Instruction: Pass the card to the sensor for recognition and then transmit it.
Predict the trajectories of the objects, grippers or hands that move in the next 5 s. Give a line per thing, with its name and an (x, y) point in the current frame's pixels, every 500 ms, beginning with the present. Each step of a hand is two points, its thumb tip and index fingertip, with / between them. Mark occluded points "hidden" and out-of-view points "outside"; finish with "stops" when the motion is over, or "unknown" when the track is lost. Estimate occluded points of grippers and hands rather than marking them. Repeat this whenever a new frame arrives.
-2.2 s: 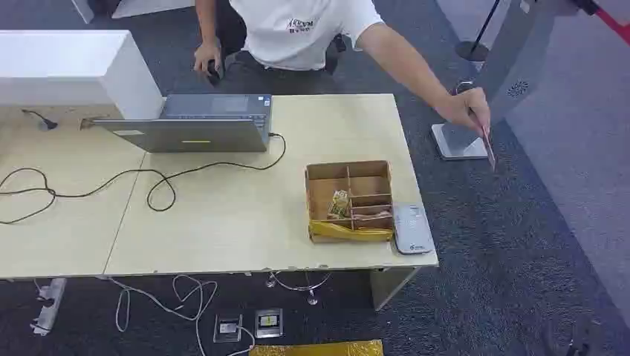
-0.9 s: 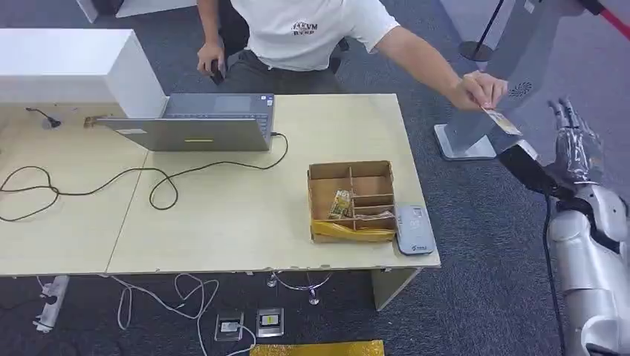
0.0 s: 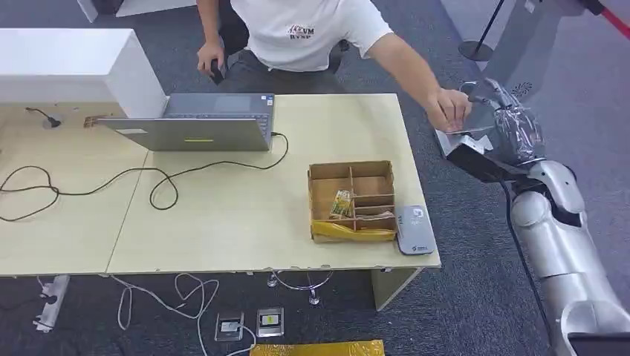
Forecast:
small printed card: (470, 131) (460, 121) (448, 131) (435, 165) (436, 196) (434, 210) (431, 224) (432, 230) (432, 226) (444, 201) (459, 156)
human hand on the left: (222, 72)/(209, 75) (222, 72)/(209, 75) (222, 72)/(209, 75) (222, 70)/(209, 73) (222, 69)/(209, 73) (215, 53)/(205, 56) outside outside outside outside (205, 47)/(200, 54)
human hand on the right: (448, 129)/(456, 128) (436, 129)/(443, 120) (338, 132)/(341, 141) (330, 127)/(331, 136) (329, 127)/(331, 136) (318, 131)/(322, 140) (319, 139)/(324, 148) (319, 139)/(324, 149) (318, 139)/(323, 149) (318, 139)/(323, 149) (377, 116)/(389, 128)
five-fingered robot hand: (484, 138)/(464, 87) (467, 128)/(463, 101) (454, 133)/(454, 120) (443, 169)/(441, 154) (442, 200)/(444, 186) (440, 213)/(443, 200) (436, 228)/(436, 213) (433, 235)/(432, 218) (434, 231)/(432, 214) (446, 207)/(442, 189) (462, 163)/(454, 143)

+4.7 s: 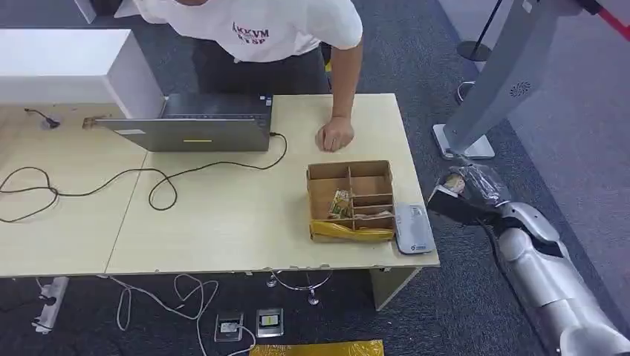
small printed card: (452, 186) (464, 137) (434, 126) (398, 122) (354, 128) (332, 128) stops
human hand on the left: outside (205, 47)/(200, 54) (204, 47)/(199, 55) (222, 47)/(217, 55) (268, 47)/(264, 55) (304, 51)/(300, 59) (345, 57)/(342, 65) (421, 44)/(418, 52) (397, 58)/(395, 67) (386, 61)/(384, 72) (408, 55)/(403, 67)
human hand on the right: (318, 139)/(323, 148) (416, 101)/(433, 114) (407, 115)/(421, 115) (386, 123)/(398, 118) (348, 124)/(359, 124) (340, 117)/(348, 121) (392, 103)/(396, 111) (472, 119)/(479, 125) (483, 115)/(489, 121) (499, 105)/(503, 111) (490, 105)/(494, 110)
five-fingered robot hand: (453, 192)/(449, 174) (469, 144)/(458, 122) (446, 135)/(437, 107) (427, 137)/(424, 100) (415, 157)/(422, 105) (410, 189)/(418, 128) (416, 217)/(418, 158) (411, 219)/(413, 172) (402, 221)/(401, 176) (389, 222)/(387, 183) (381, 218)/(372, 178)

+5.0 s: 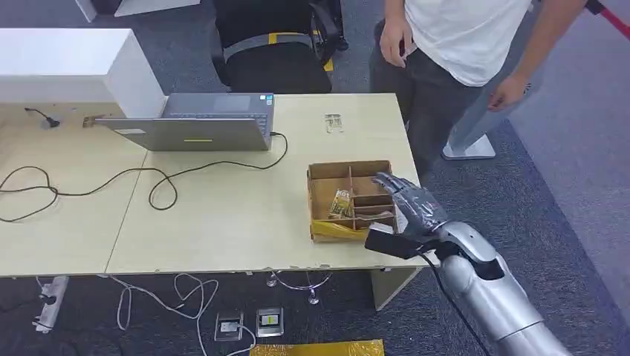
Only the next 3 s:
thin pinkish card: (374, 215) (374, 215) (377, 208) (381, 200) (384, 192) (398, 146) (412, 100)
human hand on the left: (408, 55)/(403, 67) (412, 58)/(404, 71) (397, 60)/(392, 71) (382, 61)/(380, 72) (367, 63)/(368, 73) (384, 81)/(382, 98) (402, 99)/(397, 123)
human hand on the right: (490, 105)/(494, 110) (495, 111)/(501, 118) (496, 109)/(501, 117) (497, 108)/(502, 117) (498, 106)/(502, 116) (500, 93)/(505, 103) (502, 81)/(509, 90)
five-fingered robot hand: (381, 218)/(372, 178) (376, 218)/(363, 181) (380, 210)/(372, 179) (383, 202)/(381, 178) (387, 194)/(390, 176) (403, 149)/(404, 129) (418, 104)/(418, 83)

